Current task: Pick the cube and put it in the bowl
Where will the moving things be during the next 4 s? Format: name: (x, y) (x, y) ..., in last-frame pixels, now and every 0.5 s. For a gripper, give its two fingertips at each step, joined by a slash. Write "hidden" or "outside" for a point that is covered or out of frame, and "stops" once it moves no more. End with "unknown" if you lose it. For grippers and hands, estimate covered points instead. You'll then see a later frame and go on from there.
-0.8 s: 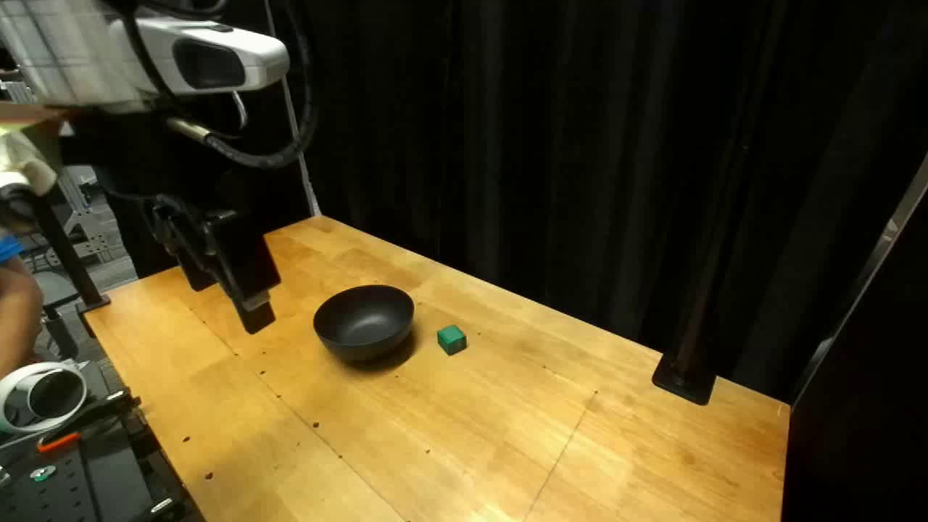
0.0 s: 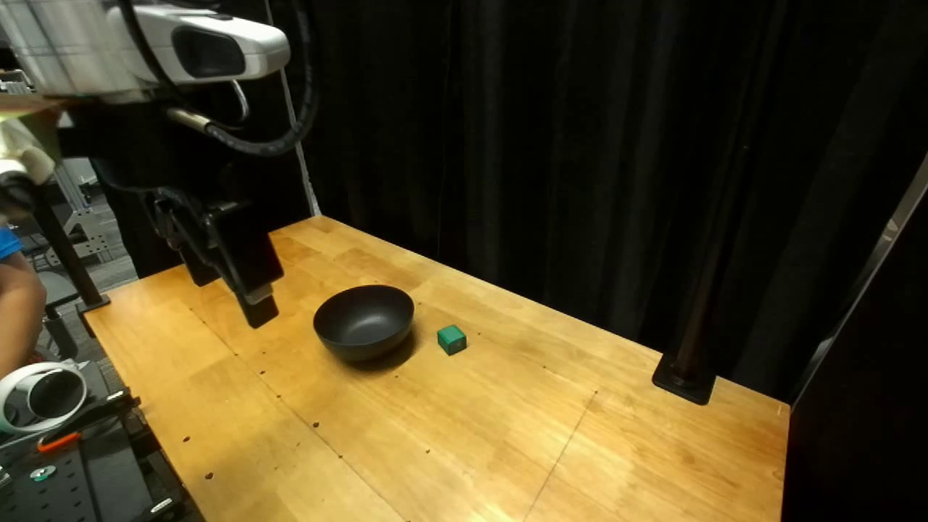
green cube: (451, 339) (451, 339) (451, 339) (451, 339) (451, 339) (452, 338) (453, 336) (436, 328) (397, 312)
gripper: (263, 321)/(211, 285) (288, 314)/(238, 282) (390, 287)/(349, 267) (443, 303)/(410, 278) (462, 333)/(431, 306) (462, 353)/(432, 324) (461, 353)/(444, 337) (474, 319)/(458, 306) (410, 293)/(396, 276)

